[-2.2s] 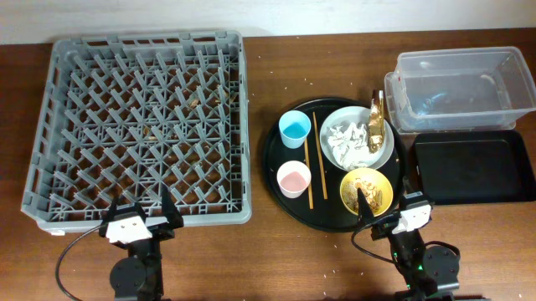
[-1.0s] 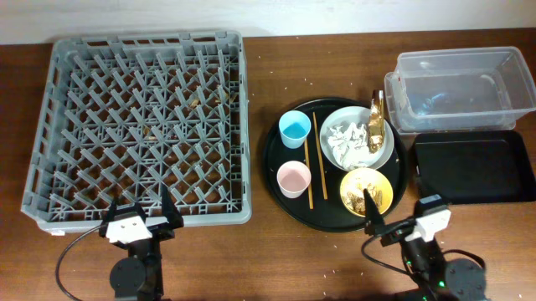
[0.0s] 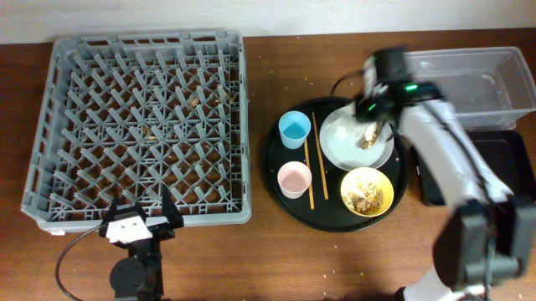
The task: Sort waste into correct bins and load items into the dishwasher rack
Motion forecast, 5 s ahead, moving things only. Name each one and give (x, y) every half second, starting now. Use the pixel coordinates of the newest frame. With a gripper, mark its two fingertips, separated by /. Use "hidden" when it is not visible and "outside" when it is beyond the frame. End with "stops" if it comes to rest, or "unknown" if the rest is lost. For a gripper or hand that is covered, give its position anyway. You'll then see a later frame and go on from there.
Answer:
gold wrapper: (374, 121) (371, 121) hidden hidden (443, 92) stops
yellow bowl: (367, 191) (367, 191) (367, 191) (367, 191) (367, 191) (390, 159) (439, 166) (457, 172) (463, 159) (472, 157) (475, 165)
food scraps: (365, 195) (365, 195) (365, 195) (365, 195) (365, 195) (389, 163) (443, 173) (461, 183) stops
robot's right gripper: (366, 113)/(366, 113) (410, 76)/(444, 92) (367, 138)/(367, 138) (425, 80)/(463, 99) (326, 186)/(350, 187) (347, 165)/(347, 165) (452, 151)/(452, 151) (441, 156)/(441, 156) (473, 147)/(473, 147) (475, 147)/(475, 147) (493, 157)/(493, 157)

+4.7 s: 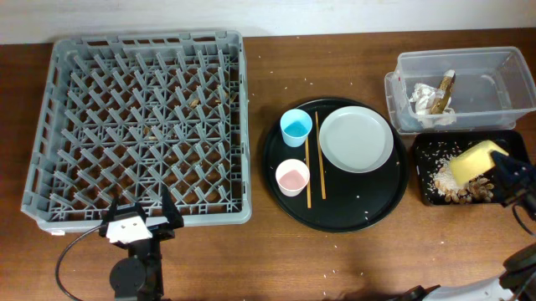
yellow bowl: (477, 162) (472, 167) (452, 175) (419, 182) (385, 189) (358, 194) stops
pink cup: (292, 177) (292, 177) (292, 177) (293, 176) (293, 174) (297, 165) (313, 125) (318, 93) (283, 92) (256, 89) (266, 83)
robot's left gripper: (118, 198)/(163, 187) (118, 198)/(163, 187) (118, 198)/(163, 187) (118, 198)/(163, 187) (118, 198)/(163, 187) (118, 198)/(163, 187) (116, 191)/(159, 180) (148, 135)/(184, 117) (217, 99)/(224, 77) (232, 110)/(230, 89) (240, 115)/(237, 95)
robot's right gripper: (493, 153)/(493, 154) (490, 158)/(490, 158) (446, 159)/(446, 159) (339, 190)/(340, 190) (308, 159)/(329, 159) (307, 175)/(307, 175) (352, 116)/(352, 116) (339, 96)/(339, 96) (293, 89)/(293, 89) (267, 89)/(267, 89) (299, 77)/(299, 77)

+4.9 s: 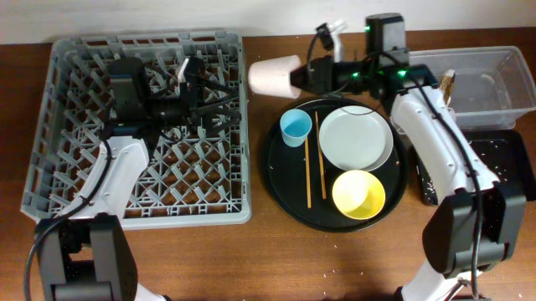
pink cup: (275, 77) (234, 107) (226, 114) (218, 121) (212, 147) (217, 164) (221, 173) stops
blue cup: (296, 127) (296, 127) (296, 127) (296, 127) (296, 127) (296, 127) (296, 127) (296, 99) (273, 76) (245, 75) (237, 79)
robot's left gripper: (239, 115)/(236, 94) (236, 111)/(234, 98) (237, 103)/(234, 96) (211, 91)/(213, 80) (190, 143)/(214, 137) (204, 161)/(229, 163) (199, 120)/(231, 118) (179, 111)/(208, 104) (227, 87)/(241, 76) (239, 89)/(239, 79) (236, 88)/(234, 78)
robot's right gripper: (286, 79)/(286, 79) (243, 109)/(243, 109) (239, 110)/(251, 113) (315, 91)/(331, 97) (322, 101)/(344, 106) (311, 110)/(337, 112) (310, 121)/(329, 124) (306, 130)/(306, 130) (292, 74)/(292, 74) (255, 56)/(255, 56) (241, 84)/(241, 84)

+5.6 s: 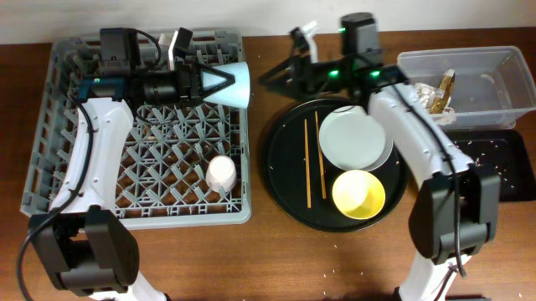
yellow bowl: (358, 194) (358, 194) (358, 194) (353, 183) (311, 129) (213, 59) (207, 81) (218, 90) stops
blue cup: (226, 84) (223, 118) hidden hidden (223, 128) (223, 128) (223, 128) (223, 128) hidden (223, 128) (223, 128)
robot's left gripper: (227, 86)/(231, 79) (204, 117)/(226, 118) (212, 93)/(249, 93) (326, 172)/(347, 182) (307, 112)/(307, 112) (186, 61)/(186, 61) (195, 69)/(204, 71) (208, 68)/(242, 73) (295, 95)/(326, 102) (325, 117)/(341, 128) (326, 124)/(336, 130)
robot's right gripper: (261, 80)/(267, 85) (331, 117)/(359, 124) (365, 95)/(394, 102) (411, 107)/(443, 119) (408, 113)/(440, 125) (407, 108)/(441, 120) stops

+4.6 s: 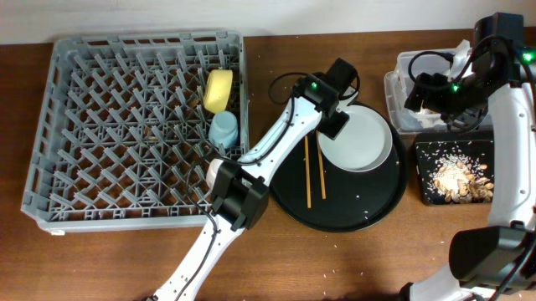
pale grey plate: (355, 139) (356, 148) (343, 130) hidden (164, 46) hidden (182, 65) stops
wooden chopstick: (307, 163) (305, 161) (304, 159) (304, 159) (304, 159) (304, 159) (303, 159) (298, 157) (248, 123) (189, 156) (198, 157)
robot's left gripper: (325, 119)/(340, 129) (325, 127)/(334, 133) (288, 69)/(288, 69) (147, 39)/(147, 39) (146, 42)/(157, 45) (223, 29)/(257, 43) (296, 132)/(319, 142) (305, 144)/(305, 144) (207, 55)/(207, 55) (189, 136)/(190, 136) (246, 98)/(271, 103)

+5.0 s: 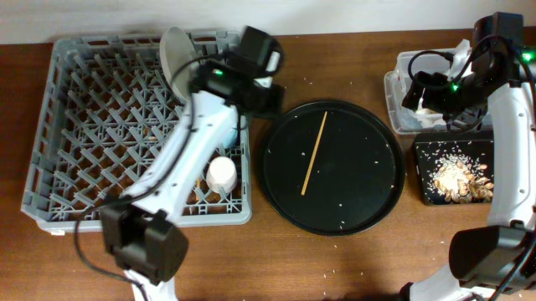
wooden chopstick: (314, 153) (314, 153) (315, 153) (299, 139) (217, 97) (206, 129) (197, 156) stops
robot's left gripper: (246, 98)/(271, 103) (308, 153)/(323, 159) (318, 156)/(323, 158) (316, 133)/(316, 133) (199, 106)/(199, 106) (178, 124)/(199, 125) (221, 72)/(263, 77) (222, 68)/(264, 73) stops
robot's right gripper: (404, 104)/(445, 119) (404, 104)/(445, 120) (404, 105)/(445, 120) (402, 106)/(443, 122) (402, 106)/(443, 122) (402, 106)/(442, 122) (402, 106)/(442, 122) (401, 106)/(442, 121) (408, 120)/(459, 122) (376, 177)/(418, 174) (375, 182)/(416, 181)

